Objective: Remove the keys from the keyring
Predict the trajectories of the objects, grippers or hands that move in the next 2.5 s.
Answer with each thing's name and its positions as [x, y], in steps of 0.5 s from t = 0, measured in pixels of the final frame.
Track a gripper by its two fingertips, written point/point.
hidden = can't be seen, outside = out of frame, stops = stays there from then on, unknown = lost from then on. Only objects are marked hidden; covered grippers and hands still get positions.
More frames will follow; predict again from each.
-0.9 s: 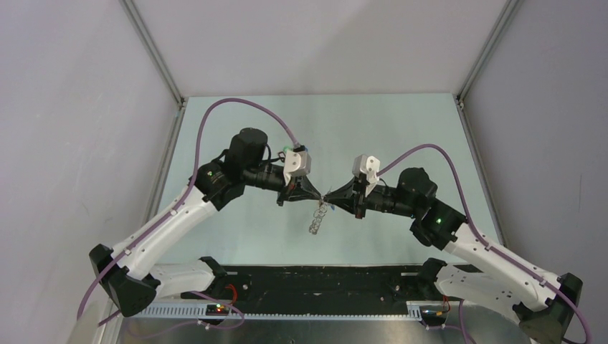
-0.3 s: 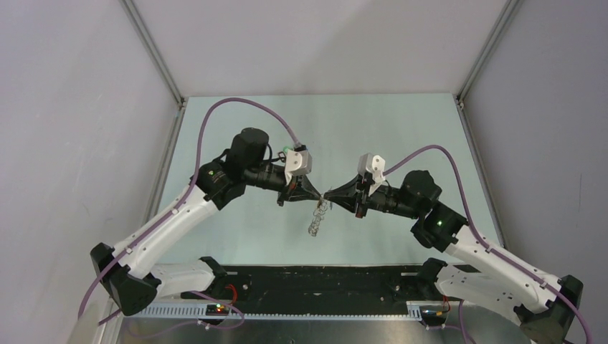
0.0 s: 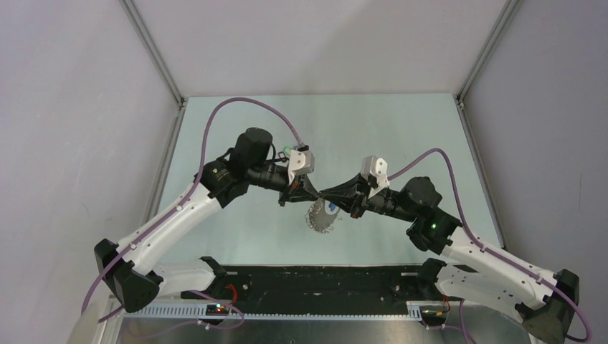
large metal keyring with wire loops: [323, 215] [340, 209] [357, 203] [363, 200] [371, 189] [383, 181]
key with blue tag: [332, 206] [346, 200] hidden hidden [381, 180] [390, 179]
key with yellow tag: hidden [312, 180] [305, 170] [296, 166] stops
robot's left gripper: [321, 199]/[321, 199] [315, 186]/[315, 186] [307, 163]/[307, 163] [285, 142]/[309, 148] [247, 141]/[275, 146] [221, 156]/[252, 154]
robot's right gripper: [319, 192]/[319, 192] [331, 186]/[331, 186] [362, 187]/[362, 187] [372, 184]/[372, 184] [383, 161]/[385, 161] [401, 126]/[430, 129]

